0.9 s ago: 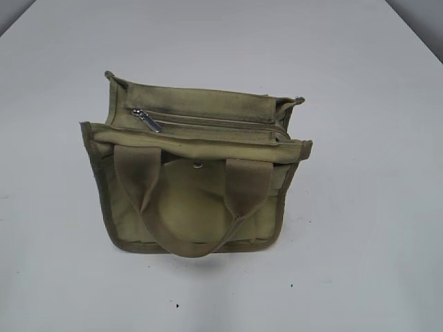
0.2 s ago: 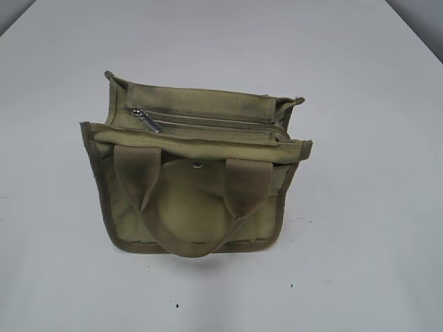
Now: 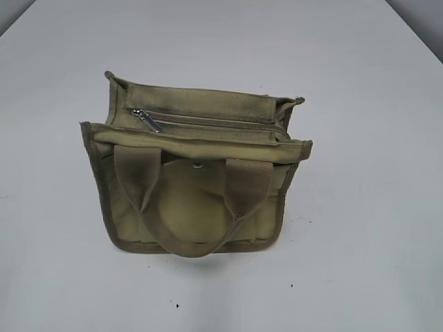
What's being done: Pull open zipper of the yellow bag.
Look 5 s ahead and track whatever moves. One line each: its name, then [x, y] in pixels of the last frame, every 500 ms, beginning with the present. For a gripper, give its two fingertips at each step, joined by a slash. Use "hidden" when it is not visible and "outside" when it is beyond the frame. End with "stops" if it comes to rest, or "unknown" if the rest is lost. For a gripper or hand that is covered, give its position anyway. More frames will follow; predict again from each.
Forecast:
left gripper: outside outside outside outside [103, 71]/[91, 92] [131, 75]/[119, 93] [140, 77]/[131, 91] [150, 79]/[143, 89] [155, 78]/[152, 87] [155, 75]/[152, 84] [140, 63]/[130, 77]
right gripper: outside outside outside outside [236, 115]/[244, 128] [181, 109]/[191, 121] [165, 114]/[176, 126] [148, 118]/[161, 130] [163, 131]/[174, 141] [193, 139]/[203, 148] [252, 132]/[262, 143]

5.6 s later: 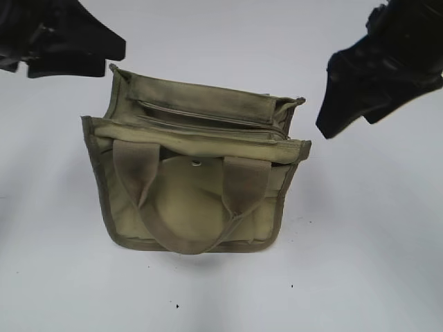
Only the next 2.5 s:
right gripper: [318, 124]/[327, 137] [418, 271]/[433, 293] outside outside outside outside

